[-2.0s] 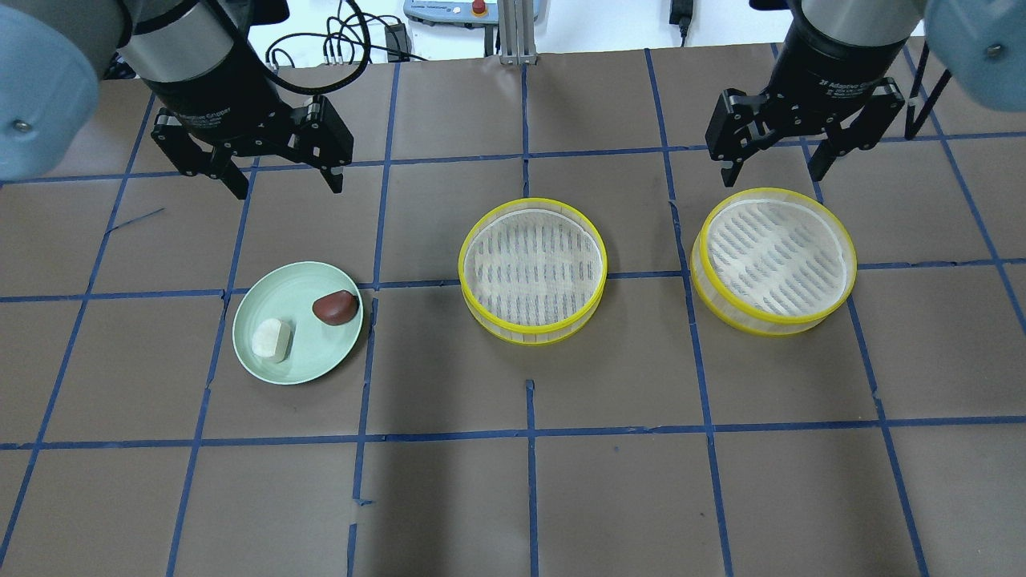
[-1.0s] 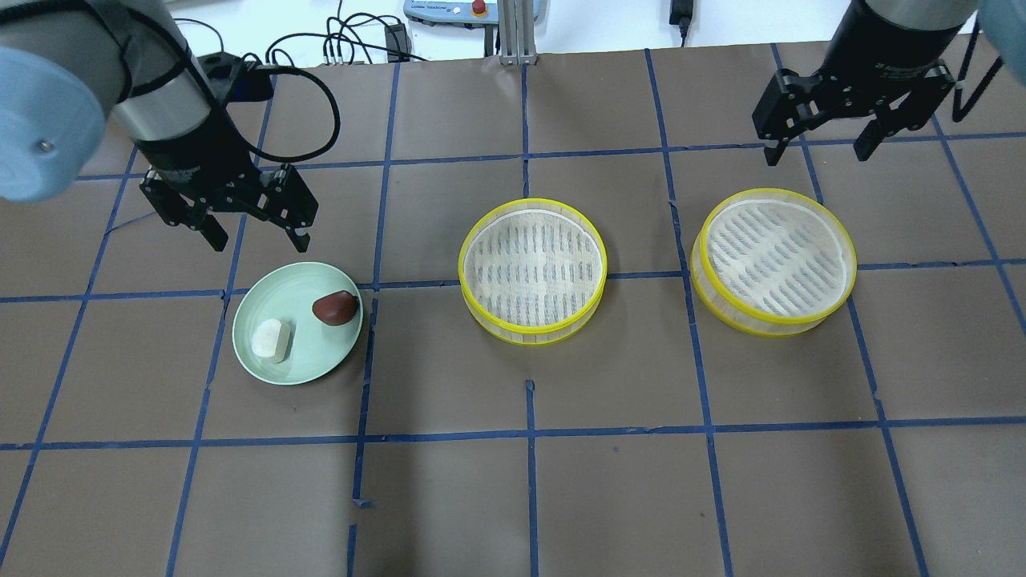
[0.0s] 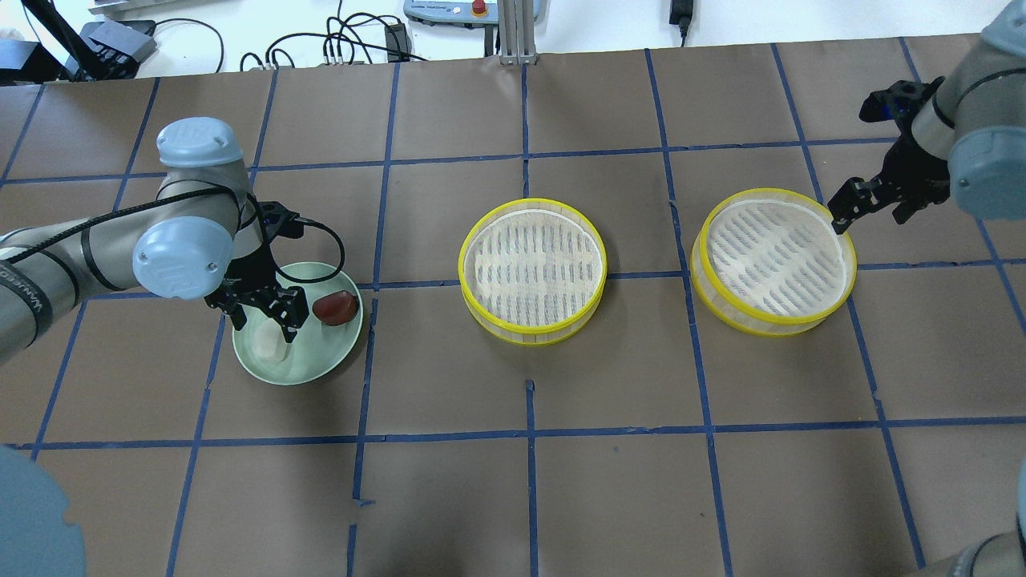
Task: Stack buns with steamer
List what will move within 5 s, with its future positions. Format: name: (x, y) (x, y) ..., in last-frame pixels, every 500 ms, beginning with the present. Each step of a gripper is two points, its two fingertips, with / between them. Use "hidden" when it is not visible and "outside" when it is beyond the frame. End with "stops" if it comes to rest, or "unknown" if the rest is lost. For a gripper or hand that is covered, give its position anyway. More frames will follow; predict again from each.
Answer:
white bun: (271, 340) (297, 309) (324, 279) (440, 255) (507, 251) (524, 259) (523, 263) hidden hidden hidden hidden
yellow-rimmed steamer tray: (774, 261) (779, 262) (784, 263) (790, 263) (786, 244) (745, 228) (609, 205) (549, 233) (538, 240) stops
robot's left gripper: (242, 327)/(292, 338) (258, 335)/(280, 340) (314, 283)/(319, 282) (476, 252)/(480, 249) (485, 256)/(520, 232) (427, 252)/(482, 228) (304, 279)/(358, 285) (298, 307)/(337, 316) (315, 318)/(331, 322) (323, 319)/(323, 320) (322, 315)/(322, 315)
robot's right gripper: (837, 228)/(894, 219) (834, 258)/(881, 251) (846, 259)/(864, 257) (859, 249)/(864, 248) (860, 234)/(866, 234) (803, 215)/(809, 215) (691, 209)/(697, 210) (620, 241)/(626, 242) (613, 257)/(619, 258) stops

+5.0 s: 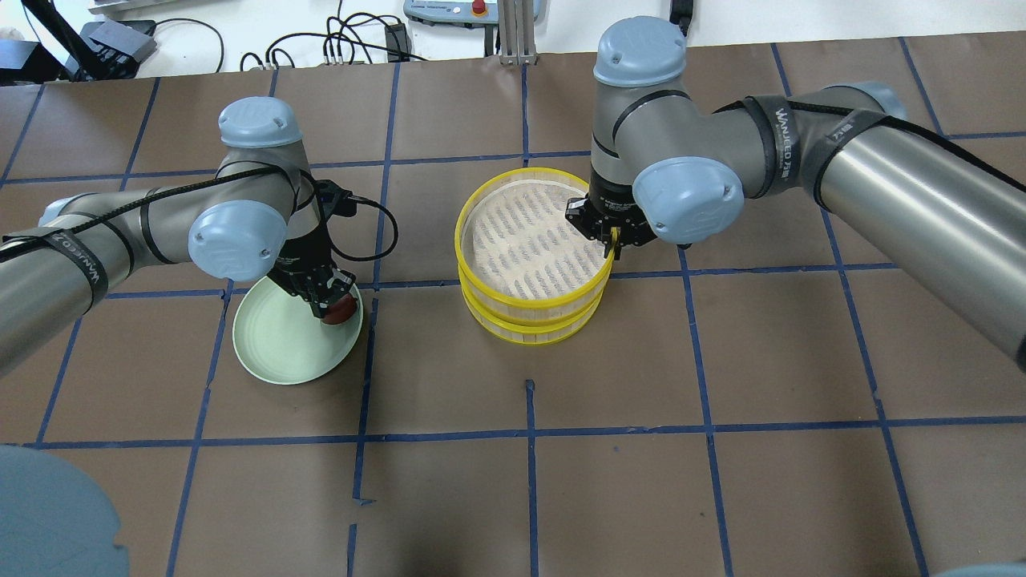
brown bun: (335, 308) (335, 308) (335, 308) (335, 308) (335, 308) (335, 308) (335, 308) (339, 311) (343, 311) (357, 290) (478, 232)
robot's left gripper: (322, 315)/(322, 315) (317, 292)/(317, 292) (316, 290)/(316, 290) (316, 292)/(317, 292) (313, 298)/(322, 300) (300, 297)/(340, 306) (308, 304)/(358, 312) (317, 308)/(360, 315) (334, 313)/(343, 315) (334, 286)/(338, 286) (467, 237)/(471, 235)
robot's right gripper: (609, 253)/(615, 254) (609, 256)/(615, 257) (608, 258)/(614, 259) (604, 259)/(611, 260) (599, 237)/(644, 243) (693, 184)/(767, 185) (717, 171)/(799, 167) stops

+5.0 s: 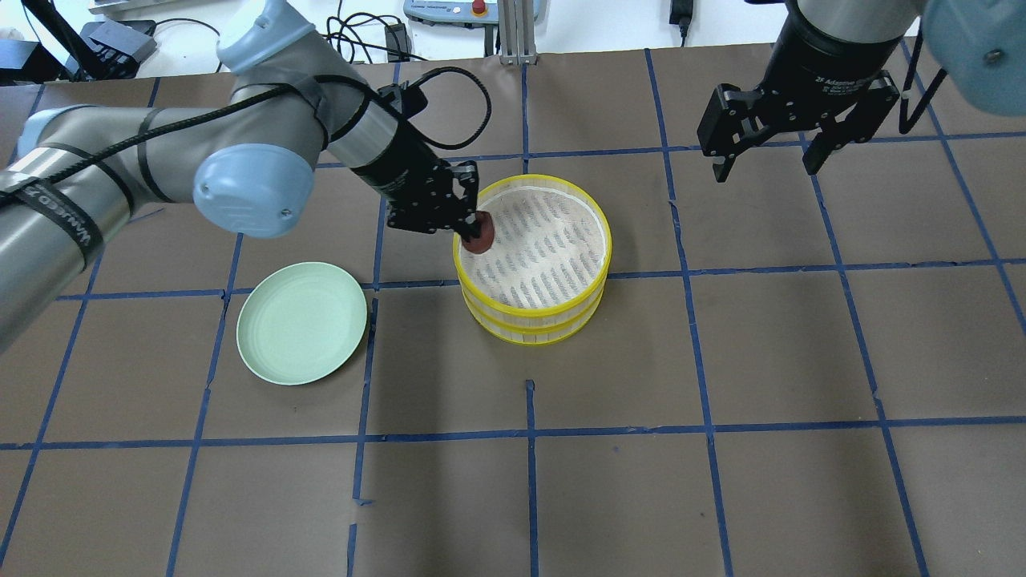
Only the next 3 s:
brown bun: (478, 232) (544, 218) (572, 218) stops
robot's left gripper: (467, 237)/(471, 235) (524, 227)/(554, 203) (490, 216)/(546, 175) (401, 228)/(477, 199) (256, 206)/(342, 204) (228, 180)/(314, 175) (230, 178)/(315, 174)

